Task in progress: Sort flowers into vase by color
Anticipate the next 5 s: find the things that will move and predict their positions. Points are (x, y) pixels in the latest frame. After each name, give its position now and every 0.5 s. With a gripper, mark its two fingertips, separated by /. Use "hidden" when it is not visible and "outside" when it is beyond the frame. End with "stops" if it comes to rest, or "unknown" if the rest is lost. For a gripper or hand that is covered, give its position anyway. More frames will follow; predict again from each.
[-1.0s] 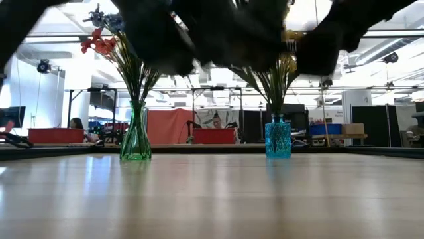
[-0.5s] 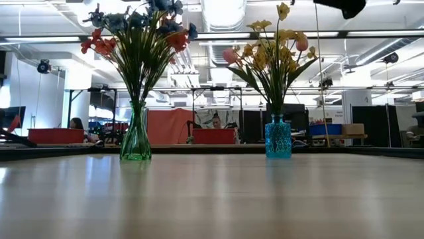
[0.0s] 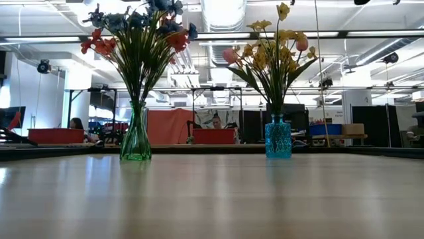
robot's left gripper: outside outside outside outside outside outside outside (81, 53)/(24, 44) (80, 51)/(24, 42) (80, 57)/(29, 50) (86, 68)/(41, 64)
robot's right gripper: outside outside outside outside/(319, 3) outside/(319, 4) outside/(319, 5) outside/(319, 5) (325, 8)/(325, 17) (341, 14)/(338, 24) (351, 10)/(346, 23) (345, 43)/(341, 52)

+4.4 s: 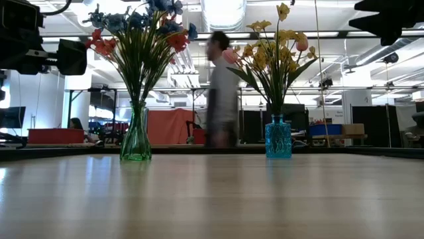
robot's left gripper: (80, 55)/(27, 47) (83, 66)/(36, 61) (87, 70)/(42, 64) (86, 67)/(42, 61) stops
robot's right gripper: (351, 9)/(346, 22) (346, 34)/(342, 44) (344, 60)/(341, 66) (344, 61)/(341, 67) (344, 59)/(341, 68) (333, 67)/(336, 76) (344, 61)/(330, 68) stops

